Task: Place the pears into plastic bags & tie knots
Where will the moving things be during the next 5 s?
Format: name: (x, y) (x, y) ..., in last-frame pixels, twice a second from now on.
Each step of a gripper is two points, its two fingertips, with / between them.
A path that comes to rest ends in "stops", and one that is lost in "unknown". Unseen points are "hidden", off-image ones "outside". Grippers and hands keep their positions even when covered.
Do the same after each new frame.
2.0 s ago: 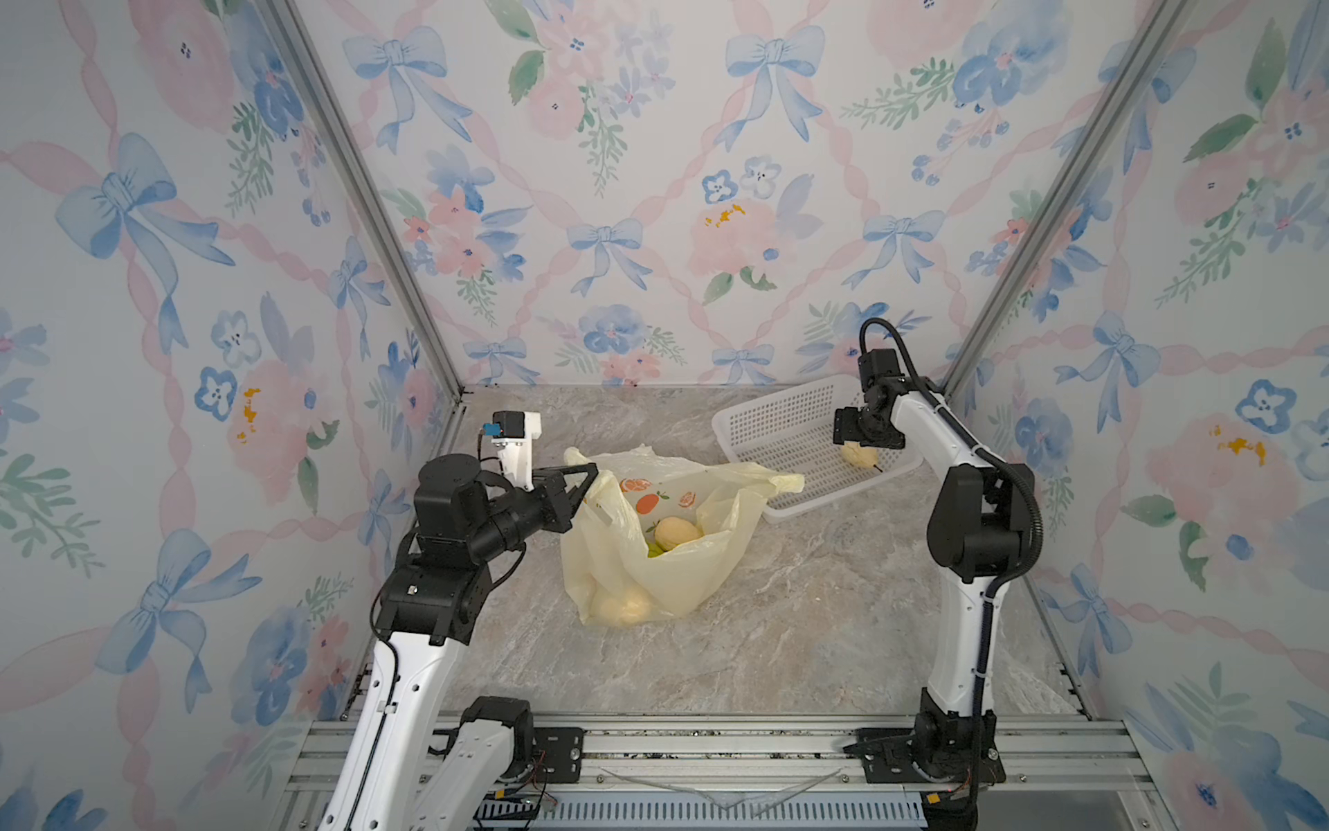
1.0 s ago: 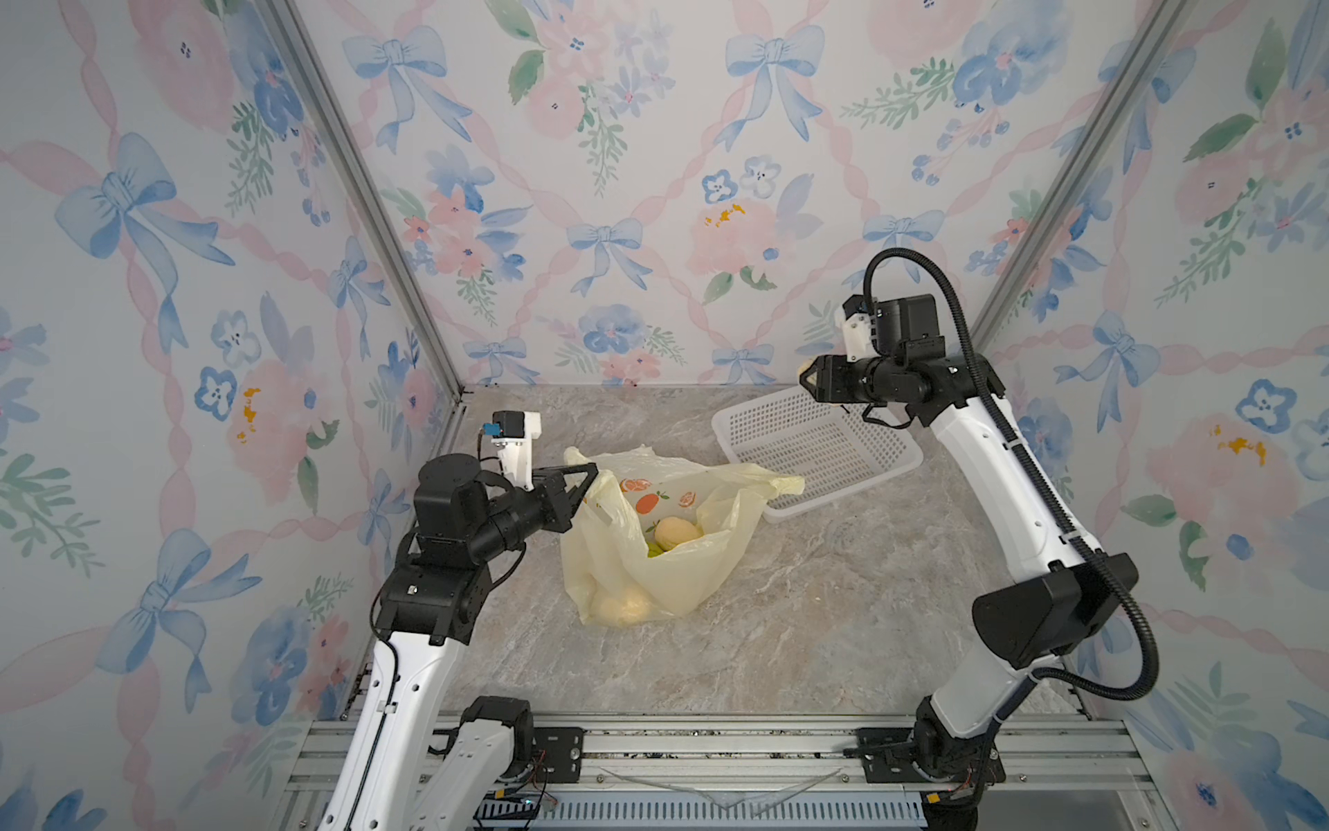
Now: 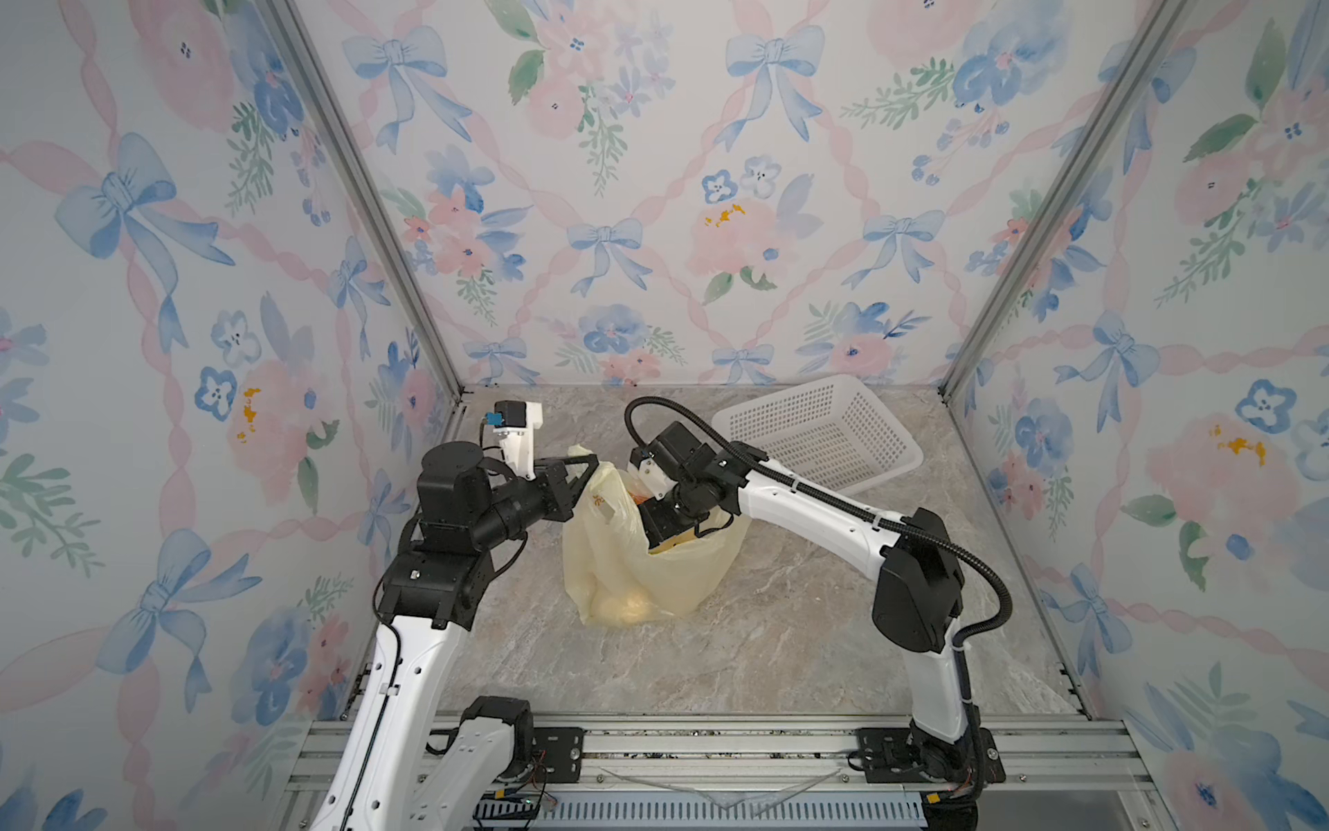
robot's left gripper: (594, 460)/(594, 460) (591, 435)/(591, 435) (591, 430)/(591, 429) (599, 437)/(600, 437) (599, 437)/(599, 437) (545, 430)/(591, 438) (562, 412)/(613, 445) (616, 422)/(643, 440) (625, 429)/(646, 447) (642, 445)/(643, 446) (643, 450)/(643, 450)
robot's right gripper: (631, 538)/(663, 521) (671, 464)/(706, 451) (742, 426)/(777, 418) (631, 460)/(646, 441) (609, 452)/(610, 452) (616, 432)/(616, 432) (615, 407)/(615, 406) (609, 411)/(609, 411) (614, 419)/(614, 419) (636, 416)/(644, 412) (764, 408)/(793, 403)

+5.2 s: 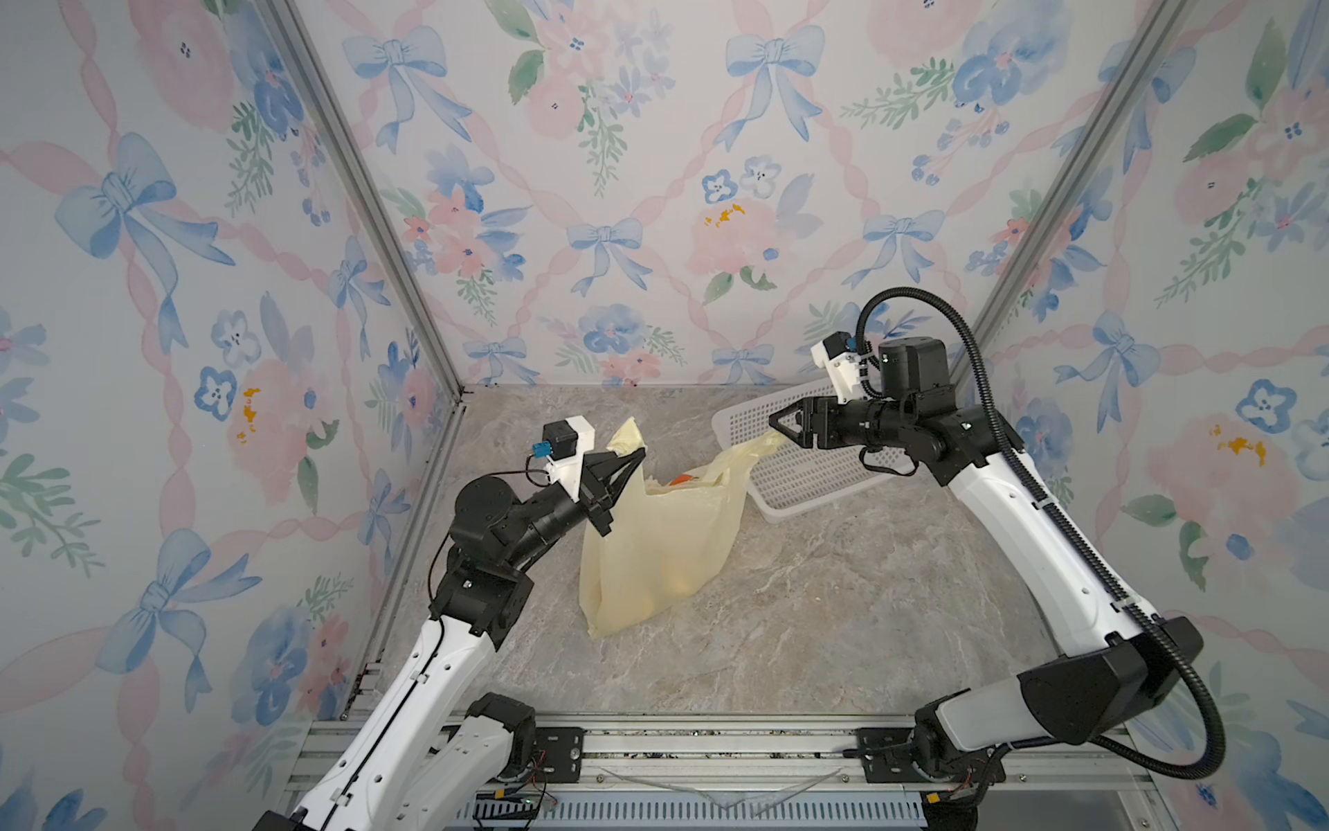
yellow plastic bag: (662, 530) (658, 524) (674, 530) (676, 543) (673, 544) (675, 543) (690, 542) (704, 550) (704, 559) stops
robot's left gripper: (641, 451)/(642, 451) (639, 437)/(640, 437) (686, 442)/(687, 442) (672, 458)/(673, 459) (671, 459)/(671, 460) (669, 458)/(669, 459) (683, 473)/(684, 473) (682, 485)/(694, 508) (674, 493)/(691, 538) (680, 494)/(692, 538) (684, 507)/(688, 529)
robot's right gripper: (769, 420)/(794, 419) (748, 448)/(748, 448) (707, 449)/(707, 449) (737, 438)/(758, 422) (693, 538)/(704, 486) (681, 508)/(682, 505) (736, 459)/(736, 458) (712, 504)/(712, 503) (693, 504)/(693, 503) (675, 525)/(675, 525) (682, 527)/(682, 526)

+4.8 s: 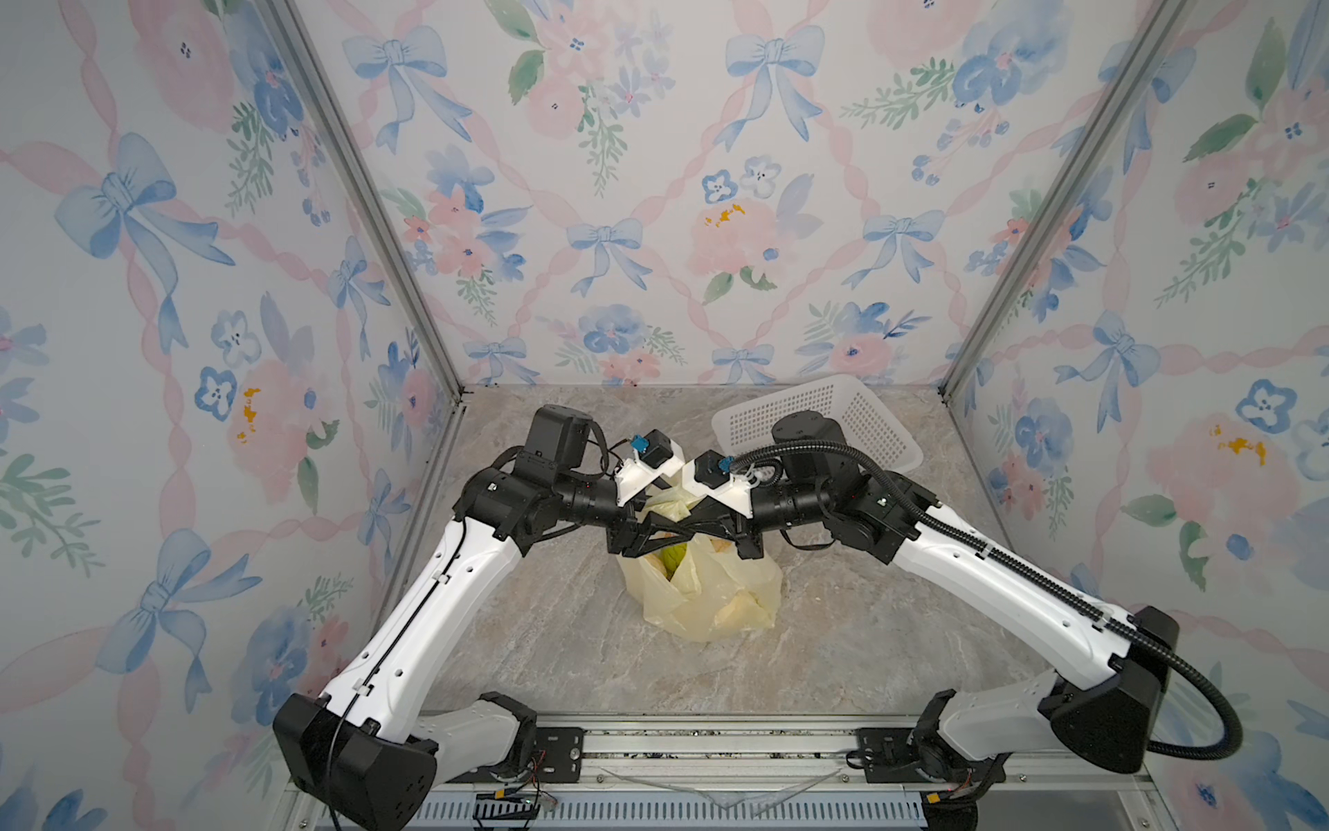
yellow plastic bag: (702, 565) (702, 567) (700, 567) (700, 567) (703, 560) (700, 560) (694, 562) (687, 561) (687, 554) (686, 543) (693, 534)
robot's left gripper: (683, 501)/(691, 534) (686, 518)/(686, 523) (685, 519)/(685, 520) (686, 519)/(686, 520) (681, 509)/(682, 515) (685, 503)/(685, 504) (680, 509)/(680, 510) (674, 512)/(674, 512) (669, 510)/(669, 510) (668, 498)/(669, 499) (660, 469)/(678, 494)
robot's right gripper: (678, 524)/(678, 524) (685, 529)/(685, 528) (717, 518)/(723, 478) (696, 496)/(697, 495) (726, 491)/(726, 491) (701, 544)/(701, 543) (668, 542)/(669, 542) (678, 536)/(678, 536) (654, 512)/(655, 512) (665, 474)/(665, 474) (703, 460)/(704, 460)

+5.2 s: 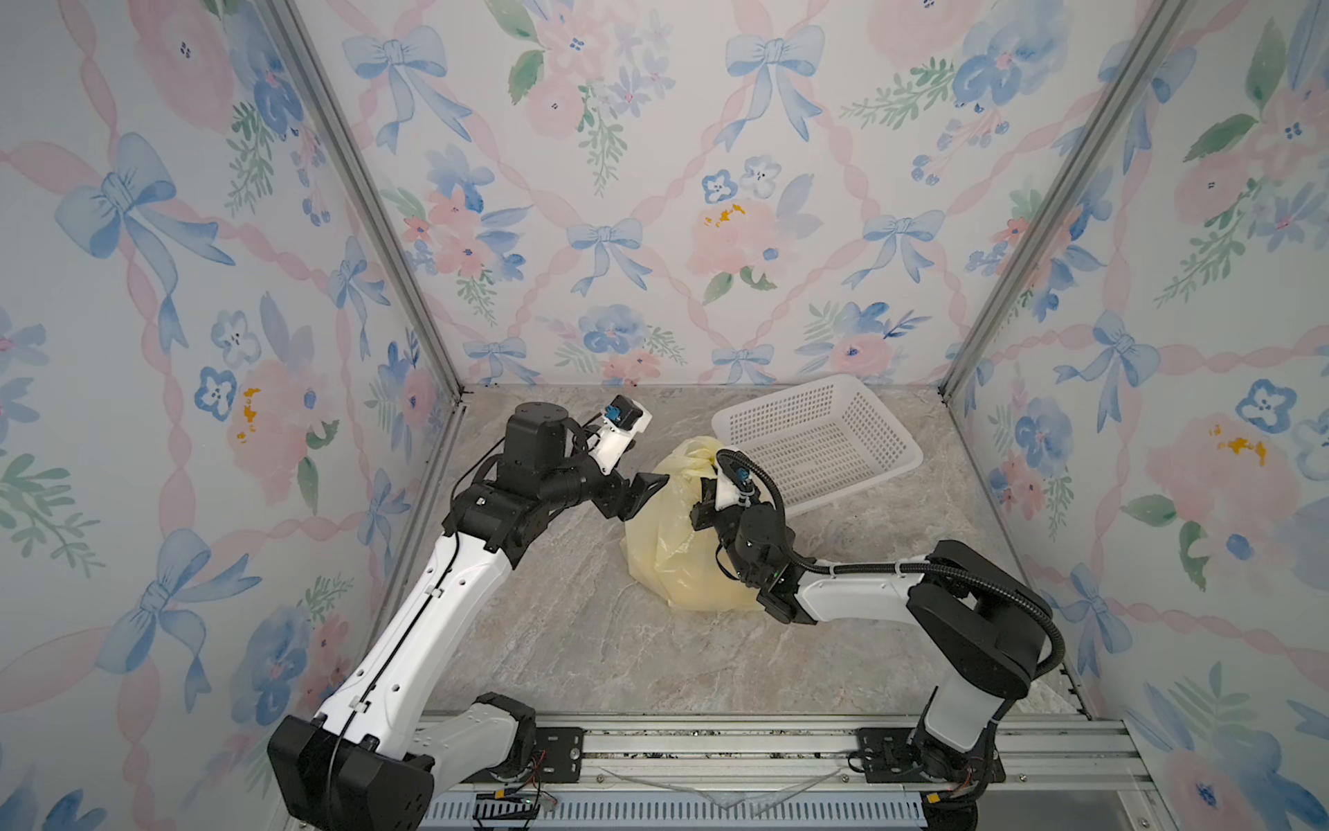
yellow plastic bag: (696, 530) (698, 530) (711, 530) (716, 530) (712, 532) (712, 534) (710, 536) (701, 543) (699, 544) (690, 546) (664, 546)
robot's left gripper: (635, 446)/(666, 479) (670, 478)/(672, 480) (716, 535)/(717, 535) (653, 492)/(679, 519) (681, 459)/(695, 476) (714, 508)/(714, 508) (712, 524)/(713, 528) (658, 488)/(669, 504) (661, 487)/(670, 498) (676, 482)/(676, 482) (705, 484)/(708, 490)
robot's right gripper: (701, 462)/(702, 462) (699, 465)/(699, 465) (717, 454)/(717, 454) (714, 469)/(715, 469) (712, 471)/(712, 470) (712, 464)/(712, 463) (708, 456)/(708, 456) (689, 485)/(689, 485) (679, 490)/(679, 489) (672, 492)/(672, 492) (666, 493)/(666, 493)

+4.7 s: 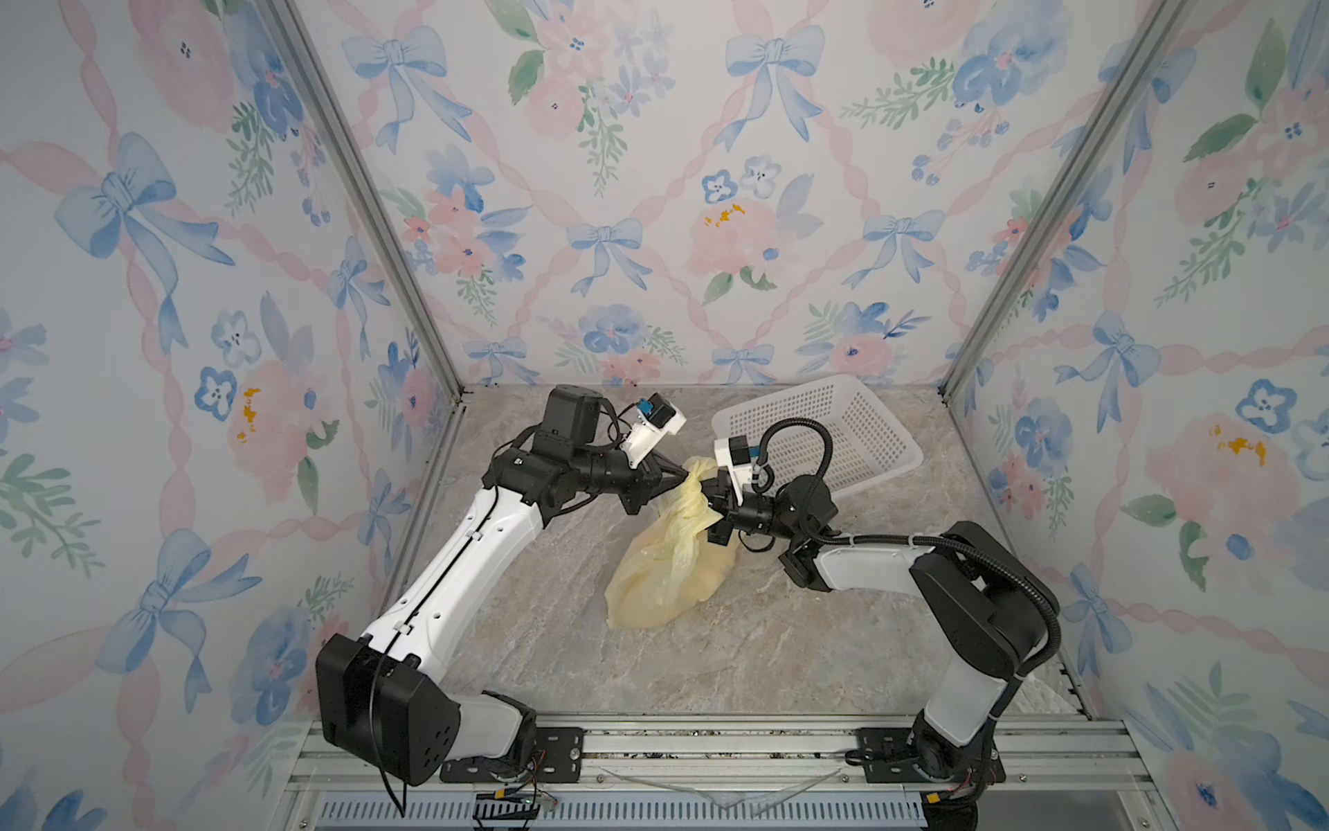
robot's left gripper: (689, 478)/(689, 479) (692, 480)/(705, 501) (676, 505)/(690, 528) (662, 497)/(680, 523) (642, 460)/(648, 466) (683, 472)/(687, 477) (700, 471)/(712, 489) (635, 435)/(653, 445) (656, 467)/(668, 474) (664, 468)/(665, 468) (643, 452)/(643, 453)
robot's right gripper: (663, 496)/(663, 496) (670, 490)/(670, 490) (683, 470)/(683, 469) (668, 481)/(668, 481) (659, 485)/(660, 484) (651, 486)/(652, 486) (649, 482)/(649, 482) (654, 473)/(654, 473) (652, 476)/(652, 475) stops

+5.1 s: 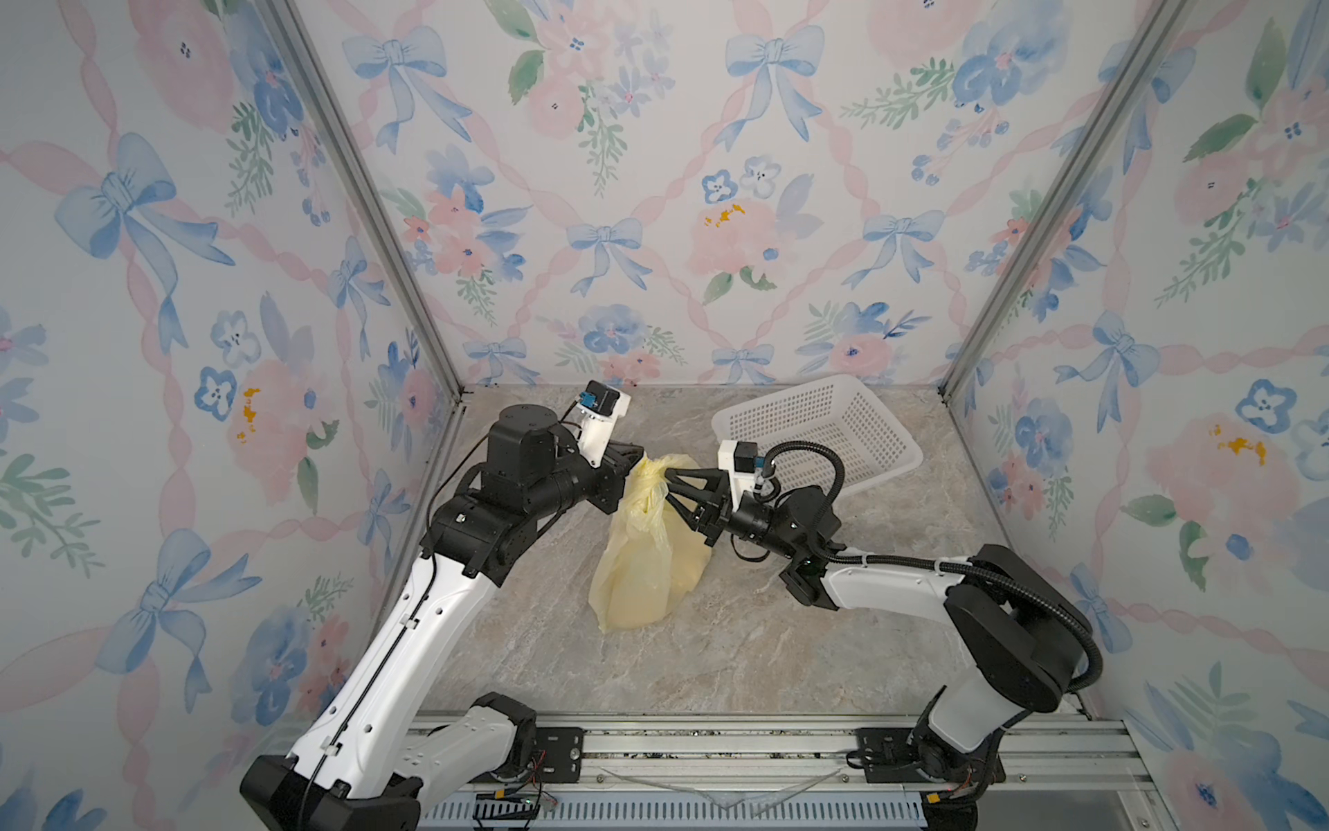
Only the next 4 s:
yellow plastic bag: (650, 546) (652, 544) (652, 544) (655, 546) (668, 557) (674, 566) stops
robot's left gripper: (640, 452)/(641, 452) (648, 467)/(648, 467) (650, 469)/(651, 470) (644, 468)/(645, 468) (614, 466)/(615, 466) (575, 524)/(576, 524) (474, 493)/(529, 476) (492, 538)/(543, 527) (515, 508)/(564, 507)
robot's right gripper: (659, 487)/(665, 474) (673, 509)/(682, 493) (643, 517)/(654, 492) (666, 509)/(667, 509) (725, 531)/(725, 531) (799, 561)/(800, 561) (875, 509)/(929, 524) (879, 520)/(932, 531) (861, 497)/(911, 502)

